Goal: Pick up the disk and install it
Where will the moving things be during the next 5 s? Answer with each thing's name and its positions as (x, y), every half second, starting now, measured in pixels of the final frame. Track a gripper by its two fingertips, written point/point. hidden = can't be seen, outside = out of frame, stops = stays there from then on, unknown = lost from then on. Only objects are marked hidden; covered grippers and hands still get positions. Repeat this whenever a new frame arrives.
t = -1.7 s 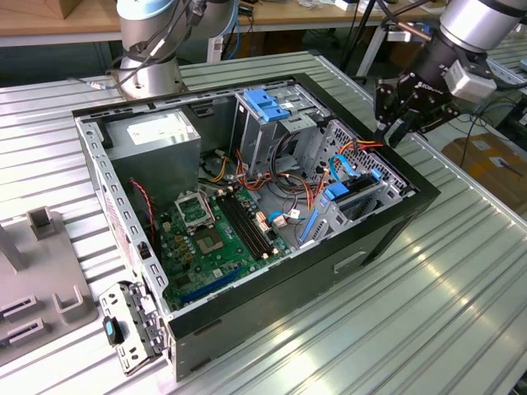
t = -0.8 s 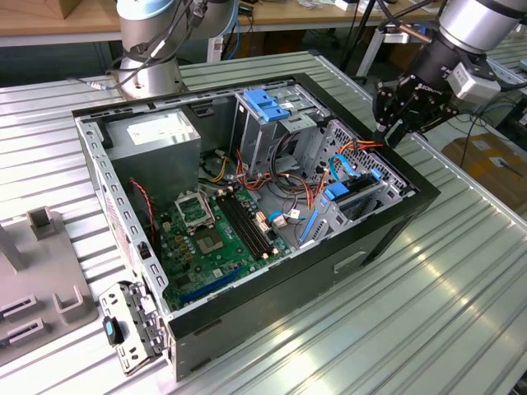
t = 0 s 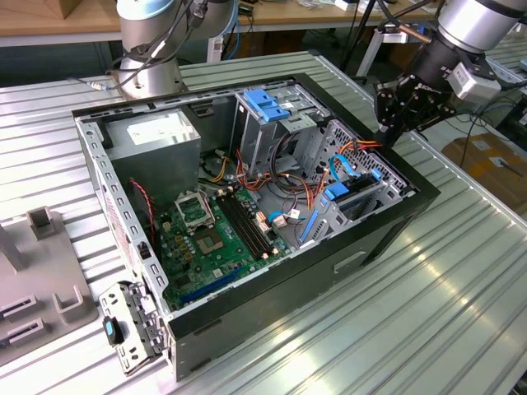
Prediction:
black SATA power connector: (384, 143) (384, 143) (384, 144) (384, 144) (384, 144) (385, 143) (386, 140) (385, 140) (380, 142) (376, 144) (371, 146)
gripper: (377, 139)/(391, 141) (380, 139)/(389, 141) (380, 139)/(389, 141) (382, 140)/(387, 140) (383, 140)/(386, 140) (383, 140)/(386, 140) (384, 137)/(388, 138) (386, 134)/(390, 135) (384, 135)/(387, 136) (377, 138)/(380, 138) (372, 139)/(375, 140)

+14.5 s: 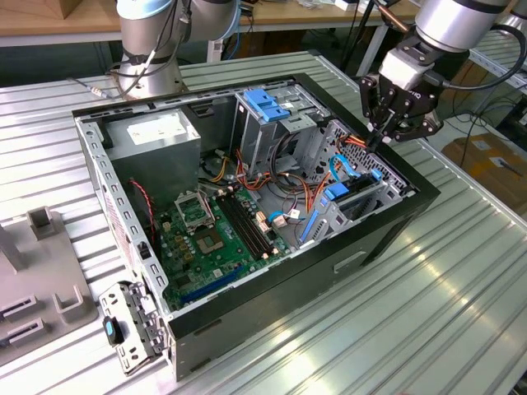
black SATA power connector: (369, 148) (368, 149) (367, 150) (366, 151) (366, 152) (366, 152) (366, 153) (366, 153) (366, 154) (365, 155) (365, 158)
gripper: (372, 143)/(375, 146) (371, 144)/(374, 146) (368, 145)/(372, 148) (369, 146)/(372, 149) (369, 147)/(372, 150) (369, 147)/(372, 150) (369, 147)/(372, 150) (368, 148)/(371, 150) (369, 148)/(372, 151) (370, 151)/(373, 154) (368, 153)/(371, 156)

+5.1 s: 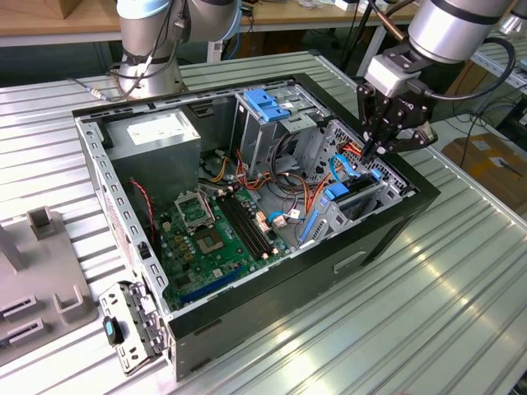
black SATA power connector: (365, 159) (365, 159) (365, 159) (365, 161) (365, 164) (363, 166) (363, 169) stops
gripper: (368, 153)/(371, 156) (368, 154)/(371, 156) (368, 154)/(371, 156) (369, 155)/(372, 158) (368, 158)/(371, 161) (366, 162)/(369, 165) (366, 163)/(369, 166) (367, 166)/(369, 169) stops

